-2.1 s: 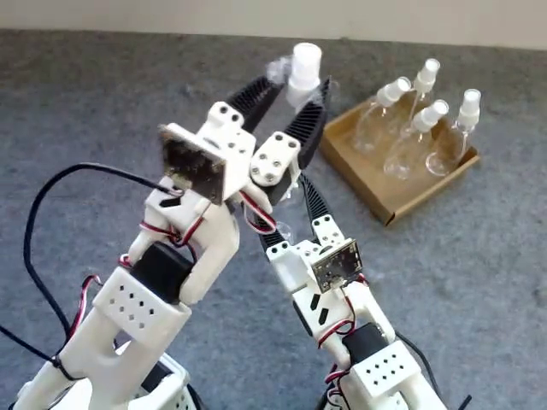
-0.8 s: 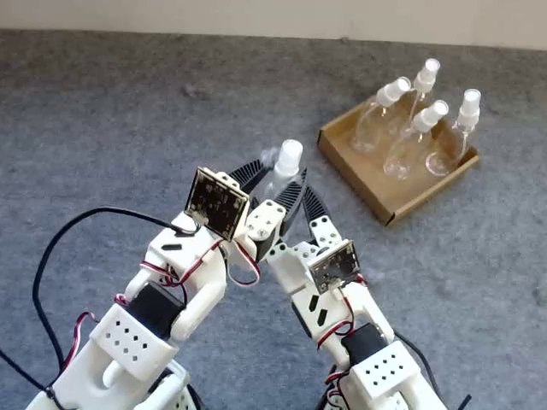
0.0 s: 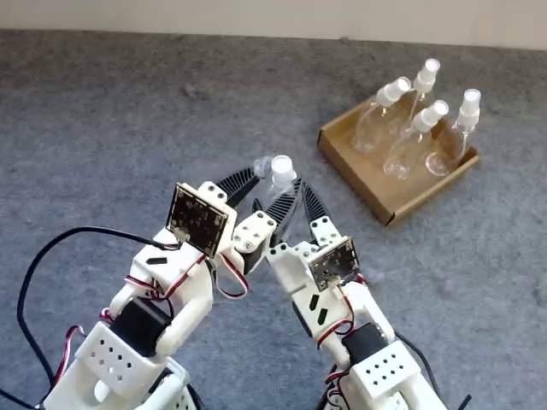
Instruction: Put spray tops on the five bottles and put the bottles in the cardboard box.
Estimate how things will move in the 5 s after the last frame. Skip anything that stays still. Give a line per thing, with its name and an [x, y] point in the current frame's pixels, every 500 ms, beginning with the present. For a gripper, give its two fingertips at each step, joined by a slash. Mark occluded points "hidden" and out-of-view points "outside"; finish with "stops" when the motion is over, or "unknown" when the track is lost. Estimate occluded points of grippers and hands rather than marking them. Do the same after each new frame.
white spray top: [283, 174] [284, 176] [284, 176] [284, 176] [284, 176] [282, 178] [281, 180] [284, 180] [292, 178] [299, 172] [301, 167]
clear plastic bottle: [281, 213] [281, 213] [281, 213] [281, 213] [281, 213] [282, 215] [282, 217] [282, 216] [281, 214] [274, 205] [269, 196]
left gripper: [268, 165]/[301, 177] [268, 165]/[301, 177] [258, 175]/[303, 198] [248, 189]/[276, 203] [233, 214]/[244, 221] [230, 229]/[240, 237] [237, 240]/[246, 248] [244, 244]/[254, 256] [255, 227]/[266, 247] stops
right gripper: [256, 199]/[298, 176] [256, 199]/[298, 176] [256, 199]/[298, 176] [256, 199]/[298, 176] [256, 199]/[298, 176] [256, 202]/[297, 179] [256, 206]/[297, 183] [258, 206]/[298, 184] [260, 203]/[303, 186] [259, 190]/[308, 181] [256, 180]/[310, 174]

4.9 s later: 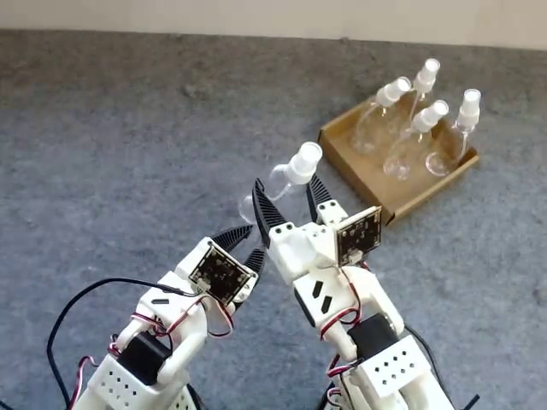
white spray top: [303, 164] [297, 178] [354, 160] [412, 142] [446, 126] [443, 118] [439, 120] hidden hidden hidden hidden
clear plastic bottle: [270, 195] [265, 199] [323, 182] [381, 164] [417, 152] [419, 150] [421, 159] [424, 171] [422, 173] [403, 178] [404, 179]
clear bottle with white spray top: [413, 143] [413, 143] [413, 143] [413, 143] [413, 142] [413, 139] [413, 127] [413, 120] stops
left gripper: [254, 225]/[264, 244] [256, 227]/[264, 245] [253, 225]/[262, 239] [251, 223]/[260, 232] [250, 222]/[258, 228] [250, 222]/[258, 228] [250, 222]/[258, 228] [250, 222]/[258, 228] [250, 222]/[258, 228] [244, 220]/[254, 225] [244, 220]/[254, 225]
right gripper: [257, 179]/[311, 173] [250, 188]/[303, 181] [309, 167]/[358, 166] [367, 145]/[412, 150] [403, 131]/[445, 140] [405, 128]/[445, 139] [403, 135]/[443, 146] [407, 151]/[444, 159] [405, 153]/[442, 161] [389, 161]/[426, 164] [388, 167]/[432, 167]

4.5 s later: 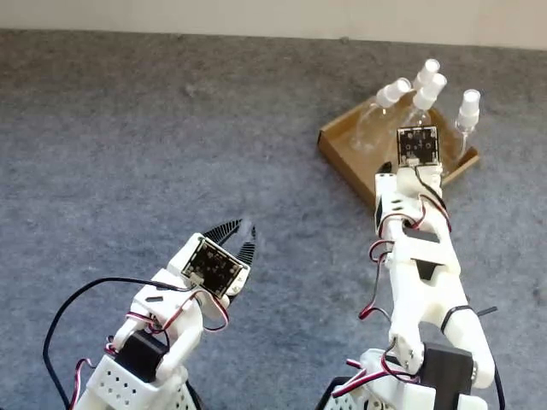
right gripper: [389, 161]/[426, 164] [388, 167]/[432, 167] [388, 173]/[438, 170] [388, 176]/[446, 174] [386, 183]/[444, 179] [392, 183]/[459, 180] [398, 184]/[474, 182] [404, 185]/[476, 184] [396, 196]/[422, 196] [376, 214]/[384, 213] [366, 236]/[374, 235]

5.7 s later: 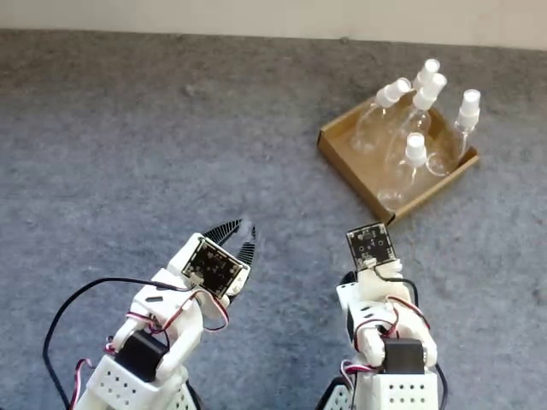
left gripper: [244, 220]/[254, 225] [244, 220]/[254, 225] [219, 226]/[229, 231] [146, 208]/[158, 209] [142, 243]/[154, 244] [145, 274]/[157, 276] [150, 279]/[162, 281] [155, 284]/[167, 287] stops
right gripper: [351, 272]/[360, 271] [352, 285]/[362, 284] stops

